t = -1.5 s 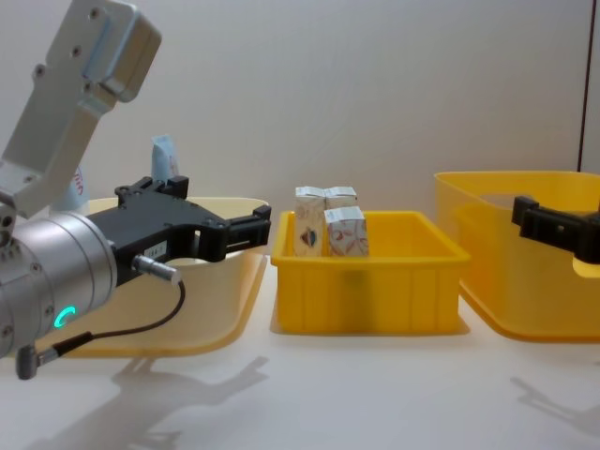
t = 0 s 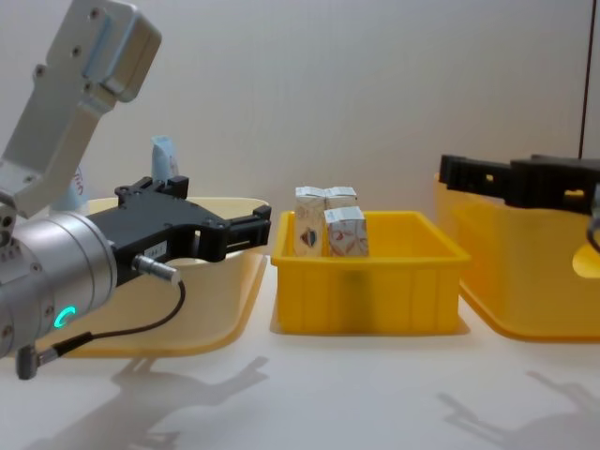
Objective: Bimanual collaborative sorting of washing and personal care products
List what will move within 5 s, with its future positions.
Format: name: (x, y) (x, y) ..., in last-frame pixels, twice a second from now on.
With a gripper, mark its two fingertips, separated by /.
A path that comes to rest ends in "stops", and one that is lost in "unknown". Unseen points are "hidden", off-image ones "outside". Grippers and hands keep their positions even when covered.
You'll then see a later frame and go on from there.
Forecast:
white soap box with red pattern: (348, 259) (348, 259) (348, 259) (348, 259) (348, 259) (348, 259) (352, 259) (356, 259) (359, 239) (366, 195) (439, 109)
right gripper: (445, 171)/(536, 168) (424, 137)/(493, 132) (388, 155)/(464, 149) (344, 192)/(424, 182) (314, 209)/(399, 199) (304, 223)/(391, 213) (312, 228)/(385, 219) (325, 227)/(371, 221) (333, 206)/(367, 202) (341, 162)/(375, 157) (415, 74)/(447, 73)

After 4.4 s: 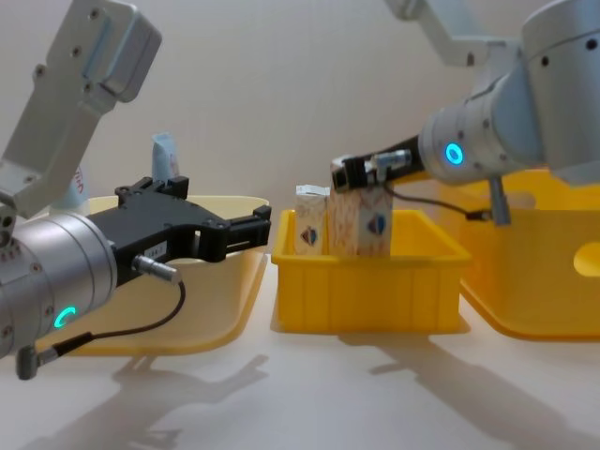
white soap box with red pattern: (361, 212) (422, 126) (519, 99) hidden hidden hidden hidden hidden hidden hidden hidden
left gripper: (181, 190)/(264, 226) (181, 190)/(264, 226) (181, 190)/(264, 226) (181, 190)/(264, 226) (181, 190)/(264, 226) (181, 190)/(264, 226) (181, 190)/(264, 226) (157, 169)/(244, 202) (123, 151)/(217, 179) (143, 183)/(229, 198) (108, 190)/(192, 202)
right gripper: (337, 180)/(370, 175) (398, 91)/(430, 90) (492, 67)/(524, 66) (522, 114)/(569, 112) (505, 181)/(577, 176) (502, 184)/(579, 180) (536, 114)/(598, 112) (589, 11)/(598, 14) outside outside outside

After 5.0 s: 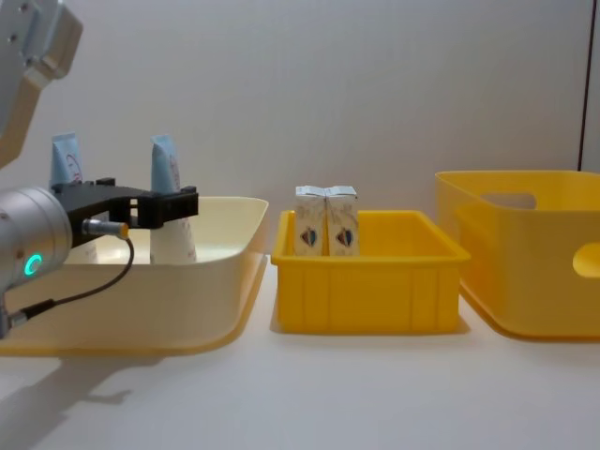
blue and white cleanser tube: (172, 225) (172, 225) (172, 225) (172, 225) (166, 225) (160, 225) (159, 225) (159, 225) (159, 216) (158, 173) (177, 104)
left gripper: (108, 190)/(192, 202) (117, 201)/(197, 211) (131, 210)/(206, 221) (134, 214)/(202, 224) (146, 216)/(193, 224) (156, 217)/(185, 222) (157, 217)/(183, 221) (157, 217)/(183, 221) (157, 208)/(183, 212) (156, 163)/(182, 168) (173, 98)/(199, 101)

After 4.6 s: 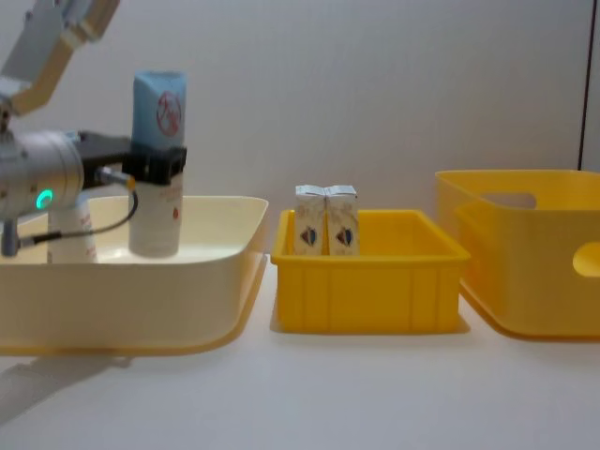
blue and white cleanser tube: (157, 164) (181, 89) (205, 15) (210, 12) (209, 28) (226, 36) (256, 40) (285, 44) (294, 44) (291, 41) (299, 36)
left gripper: (156, 154)/(182, 159) (177, 84)/(203, 87) (198, 14)/(224, 14) (204, 6)/(229, 6) (206, 15)/(231, 14) (224, 20)/(248, 18) (252, 22)/(277, 21) (281, 25)/(305, 23) (291, 25)/(315, 24) (288, 23)/(312, 22) (296, 15)/(321, 12)
right gripper: outside outside outside outside outside outside outside (316, 13)/(369, 9) (325, 28)/(380, 22) (339, 54)/(398, 44) (338, 78)/(395, 67)

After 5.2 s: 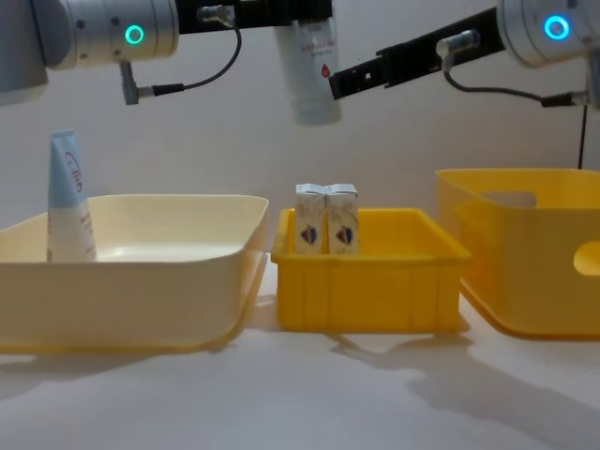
blue and white cleanser tube: (305, 34) (310, 27) (313, 29) (316, 31) (317, 32) (318, 33) (314, 33) (314, 33) (312, 32) (319, 29) (374, 22)
left gripper: (303, 9)/(327, 6) (307, 0)/(331, 0) (309, 1)/(333, 0) (312, 3)/(336, 0) (313, 3)/(337, 0) (313, 4)/(337, 0) (312, 4)/(337, 0) (312, 4)/(337, 0) (307, 4)/(340, 0) (285, 7)/(350, 0) (274, 8)/(354, 0)
right gripper: (333, 87)/(389, 76) (322, 106)/(375, 95) (313, 105)/(366, 93) (304, 104)/(356, 92) (292, 101)/(346, 89) (280, 98)/(335, 86) (286, 93)/(314, 86) (285, 92)/(312, 85) (283, 91)/(311, 85) (290, 89)/(317, 82) (346, 83)/(374, 77)

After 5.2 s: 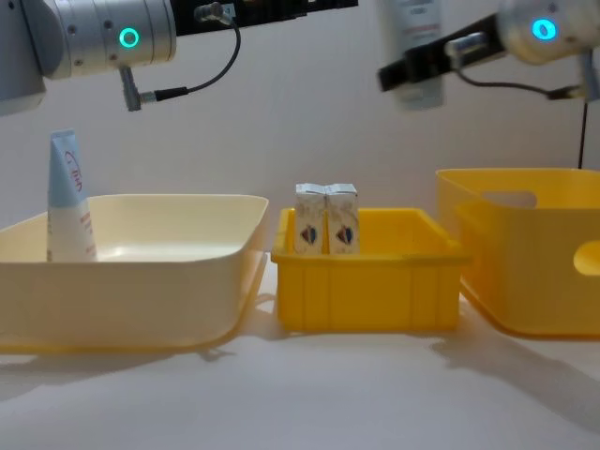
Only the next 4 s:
blue and white cleanser tube: (409, 18) (521, 15) (557, 40) (592, 65) (598, 69) (594, 106) (591, 266) stops
right gripper: (382, 80)/(409, 74) (493, 78)/(519, 72) (541, 95)/(556, 90) (589, 112)/(593, 108) (597, 121)/(598, 117) (580, 132)/(598, 128) (560, 141)/(598, 138) (557, 142)/(598, 139) (554, 143)/(598, 141)

